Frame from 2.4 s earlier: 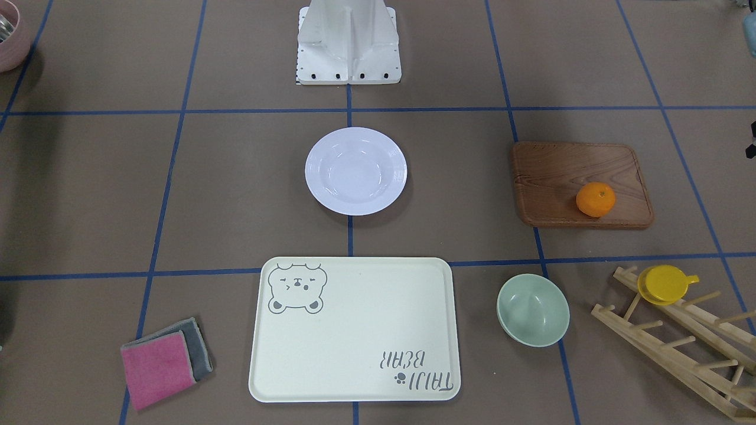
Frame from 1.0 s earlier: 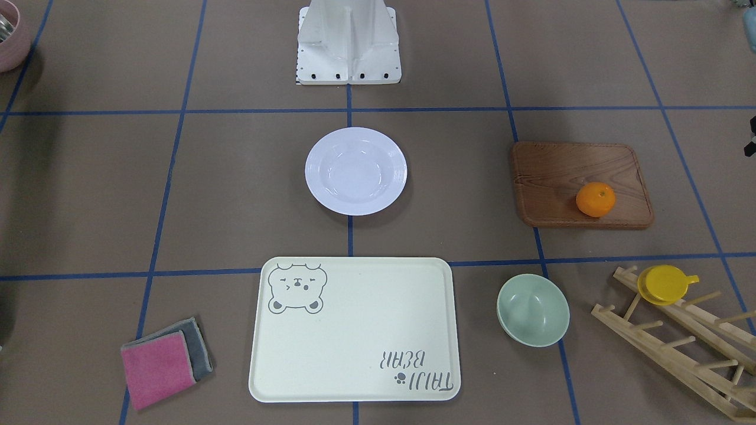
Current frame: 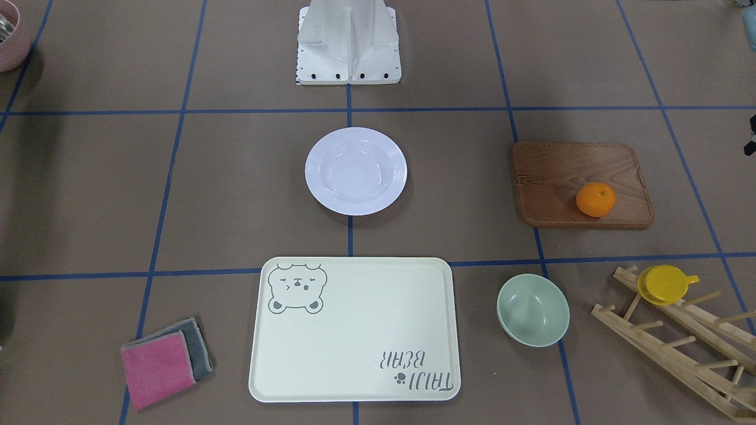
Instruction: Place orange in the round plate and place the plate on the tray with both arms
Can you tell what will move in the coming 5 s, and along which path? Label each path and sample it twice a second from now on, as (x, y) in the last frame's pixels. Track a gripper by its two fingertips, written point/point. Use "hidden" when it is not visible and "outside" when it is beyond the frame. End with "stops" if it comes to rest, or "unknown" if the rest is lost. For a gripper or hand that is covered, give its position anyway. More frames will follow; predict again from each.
orange: (595, 199) (595, 199) (595, 199) (595, 199) (595, 199) (595, 199) (595, 199) (585, 199) (541, 195) (460, 174) (360, 142)
robot's left gripper: outside/(748, 153) outside/(748, 154) outside/(740, 157) (703, 196)/(655, 180) (633, 196)/(592, 179) (623, 200)/(584, 183) (616, 202)/(578, 185) (610, 207)/(574, 191) (545, 201)/(515, 189) (426, 162)/(395, 151) (374, 149)/(343, 141)

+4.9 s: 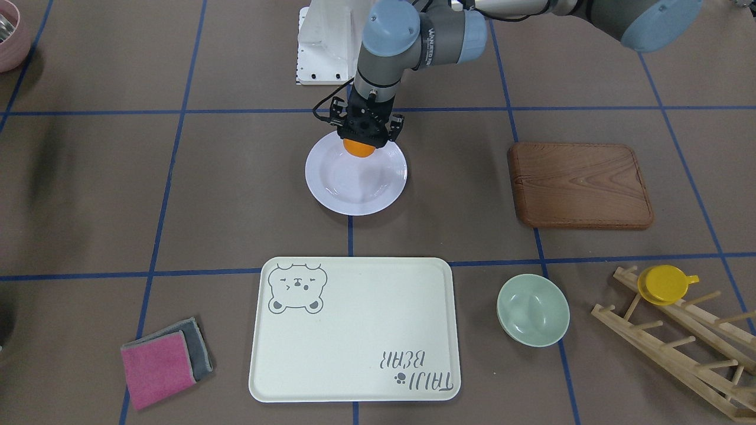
orange: (360, 141) (356, 151) (352, 161) stops
robot's left gripper: (375, 147)/(345, 138) (365, 164)/(336, 156) (367, 169)/(336, 160) (404, 172)/(364, 158) (547, 168)/(504, 146) (654, 207)/(608, 183) (704, 224)/(655, 199) stops
robot's right gripper: outside outside outside outside (52, 186)/(3, 212) (154, 197)/(114, 212) (263, 183)/(234, 190) (309, 156)/(288, 166) (310, 153)/(294, 165) (312, 159)/(299, 167) (327, 166)/(314, 173)

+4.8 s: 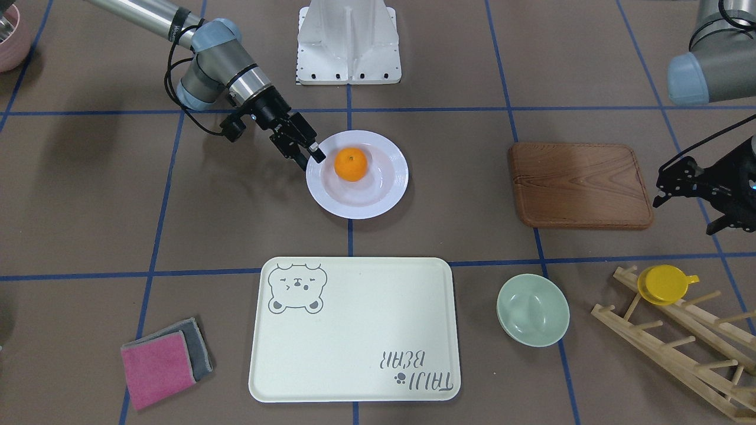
orange: (351, 164) (352, 165) (362, 176) (374, 189) (374, 241) (368, 317) (365, 342) stops
white round plate: (357, 175) (359, 175) (363, 177) (367, 180) (366, 226) (361, 301) (360, 327) stops
robot's left gripper: (707, 230)/(657, 204) (707, 229)/(657, 204) (707, 229)/(657, 204) (706, 229)/(657, 204) (705, 225)/(656, 200) (704, 221)/(655, 195) (703, 219)/(653, 193) (703, 219)/(653, 193) (704, 219)/(653, 193) (708, 210)/(658, 184) (742, 213)/(687, 188)
robot's right gripper: (323, 163)/(310, 170) (328, 168)/(316, 174) (325, 173)/(323, 174) (327, 176)/(327, 177) (316, 232)/(315, 232) (319, 295)/(319, 295) (322, 299)/(320, 297) (310, 255)/(303, 253) (291, 222)/(269, 230) (184, 246)/(143, 261) (56, 243)/(0, 269)

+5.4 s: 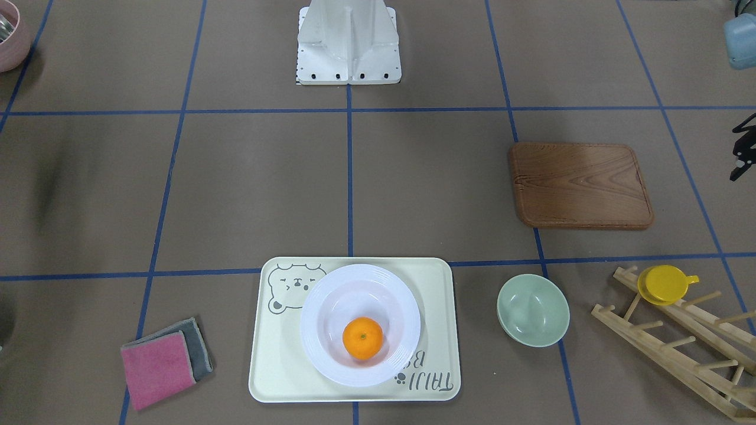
robot's left gripper: outside/(734, 179) outside/(740, 166) outside/(751, 164) outside/(753, 168) outside/(754, 168) stops

